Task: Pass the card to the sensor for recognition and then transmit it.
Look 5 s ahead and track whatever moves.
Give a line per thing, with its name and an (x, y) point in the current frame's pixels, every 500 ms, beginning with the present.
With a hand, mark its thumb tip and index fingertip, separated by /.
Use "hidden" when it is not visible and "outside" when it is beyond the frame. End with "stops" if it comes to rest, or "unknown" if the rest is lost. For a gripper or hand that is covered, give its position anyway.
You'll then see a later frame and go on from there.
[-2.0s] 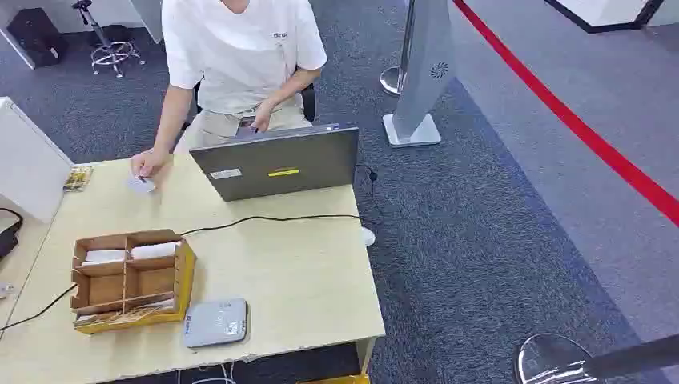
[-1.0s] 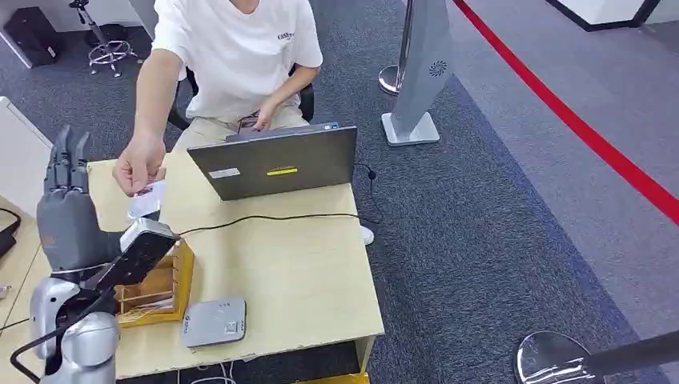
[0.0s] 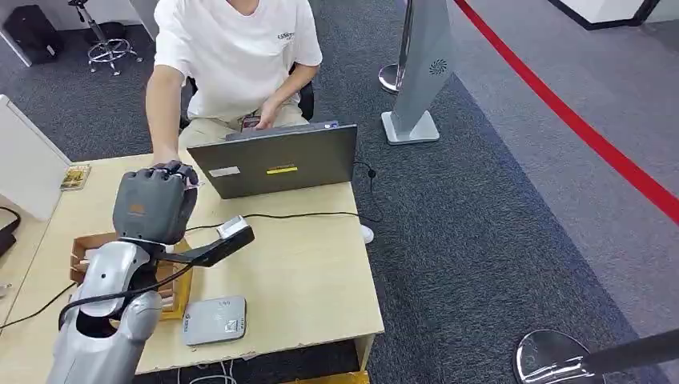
white ID card: (187, 186) (199, 196) (223, 236) hidden hidden hidden hidden hidden (185, 184) (116, 137) (67, 127)
five-fingered robot hand: (194, 191)/(194, 178) (204, 200)/(204, 188) (230, 245)/(233, 230) (233, 264)/(239, 250) (222, 279)/(228, 266) (211, 293)/(216, 280) (210, 296)/(215, 283) (215, 264)/(221, 250) (195, 202)/(195, 189) (114, 144)/(109, 125) (65, 133)/(59, 114)

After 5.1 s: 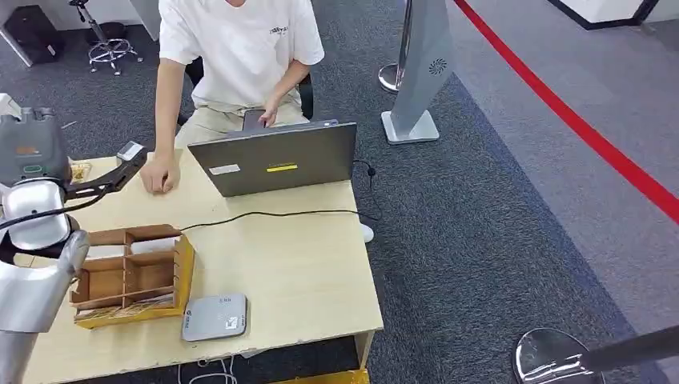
white ID card: (59, 127) (80, 129) hidden (130, 153) (162, 176) hidden (171, 185) (168, 180) stops
five-fingered robot hand: (57, 134)/(51, 115) (76, 135)/(71, 116) (98, 138)/(94, 118) (121, 154)/(118, 109) (168, 196)/(170, 128) (208, 273)/(217, 212) (212, 345)/(222, 284) (196, 355)/(202, 292) (173, 353)/(175, 290) (150, 351)/(149, 287) (133, 350)/(129, 284)
human hand on the left: (168, 189)/(157, 192) (121, 176)/(103, 176) (132, 148)/(100, 128) (142, 156)/(122, 146) (162, 170)/(151, 175) (167, 177)/(157, 185) (170, 177)/(162, 187) (170, 173)/(163, 183) (170, 173)/(164, 181) (172, 173)/(165, 180) (176, 172)/(168, 181)

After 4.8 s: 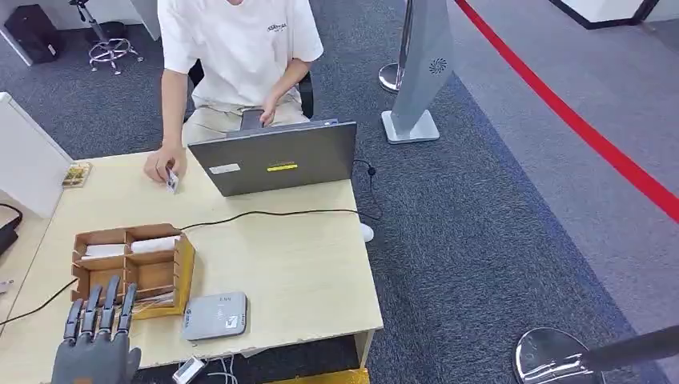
tan paper card: (129, 312) (129, 312) (129, 312) (129, 312) (129, 312) (130, 311) (134, 306) (135, 304) (135, 306) (138, 307) (148, 301)
five-fingered robot hand: (137, 349)/(134, 284) (127, 351)/(122, 283) (120, 351)/(115, 286) (130, 344)/(125, 280) (140, 336)/(136, 274) (148, 329)/(143, 268) (143, 327)/(136, 266) (139, 319)/(133, 283) (135, 314)/(130, 294) (137, 312)/(135, 293) (148, 305)/(150, 285)

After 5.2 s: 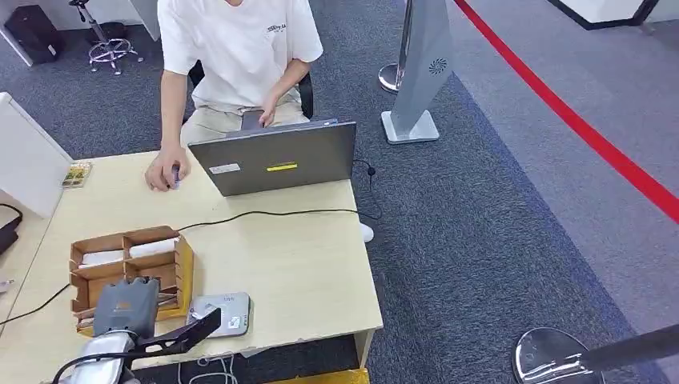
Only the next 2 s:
tan paper card: (152, 299) (133, 232) (106, 165) (91, 134) (100, 139)
five-fingered robot hand: (153, 302)/(156, 282) (131, 237)/(134, 219) (100, 172)/(98, 152) (84, 145)/(78, 112) (94, 152)/(86, 100)
human hand on the left: (181, 176)/(173, 187) (166, 174)/(149, 175) (126, 144)/(105, 150) (90, 126)/(83, 139) (97, 132)/(90, 144)

